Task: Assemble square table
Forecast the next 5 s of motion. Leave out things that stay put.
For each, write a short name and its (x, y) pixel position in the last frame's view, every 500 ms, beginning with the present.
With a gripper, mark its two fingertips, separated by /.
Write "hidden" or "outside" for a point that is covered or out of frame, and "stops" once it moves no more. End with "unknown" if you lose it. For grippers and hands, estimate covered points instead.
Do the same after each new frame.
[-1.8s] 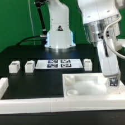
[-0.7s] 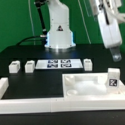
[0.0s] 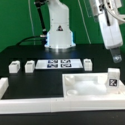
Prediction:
gripper: (116, 55)/(118, 60) (113, 50)/(124, 53) (109, 53)/outside (103, 59)/(123, 58) (96, 62)/(116, 59) (86, 67)/(103, 65) (83, 64)/(100, 63) (82, 63)/(98, 63) (82, 64)/(98, 64) (83, 65)/(96, 65) (86, 65)/(93, 65)

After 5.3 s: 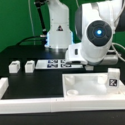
white table leg: (89, 64) (84, 54) (81, 47) (78, 47) (74, 50) (72, 61) (71, 72) (71, 76) (72, 77) (72, 79) (72, 79)
gripper: (86, 65)/(93, 65) (79, 52)/(87, 51) (76, 49)/(85, 48) (71, 45)/(81, 43) (67, 44)/(78, 43) (62, 56)/(73, 55) (64, 72)/(75, 71) (68, 76)/(79, 75) (69, 78)/(79, 78) (67, 77)/(80, 77) (61, 77)/(85, 77)

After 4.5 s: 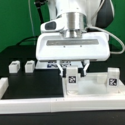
gripper: (67, 77)/(80, 77) (61, 77)/(85, 77) (63, 77)/(87, 76) (66, 78)/(90, 75) (63, 80)/(78, 78) (66, 79)/(75, 79) (73, 79)/(77, 82) (73, 80)/(77, 83) (68, 77)/(85, 80) (61, 78)/(85, 77) (67, 78)/(78, 78)

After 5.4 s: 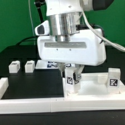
gripper: (67, 78)/(76, 79) (69, 77)/(71, 80) (66, 78)/(82, 80) (62, 79)/(86, 78) (64, 79)/(84, 77) (66, 79)/(76, 79) (68, 78)/(69, 81) (68, 77)/(76, 82) (65, 79)/(86, 80) (66, 79)/(85, 79) (67, 79)/(77, 80)

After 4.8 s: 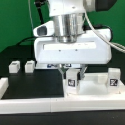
gripper: (68, 79)/(79, 79) (71, 78)/(76, 81) (72, 78)/(76, 82) (64, 79)/(82, 82) (60, 80)/(84, 77) (66, 79)/(76, 79) (68, 78)/(74, 81) (72, 78)/(70, 82) (70, 76)/(79, 83) (65, 78)/(86, 81) (67, 80)/(82, 81)

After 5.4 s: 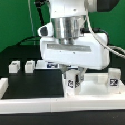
gripper: (69, 80)/(78, 81) (72, 78)/(75, 82) (75, 78)/(72, 82) (76, 76)/(69, 85) (79, 63)/(73, 71) (79, 65)/(73, 73) (72, 66)/(80, 70) (65, 67)/(81, 69) (56, 70)/(78, 70) (55, 73)/(77, 70) (51, 88)/(71, 86)

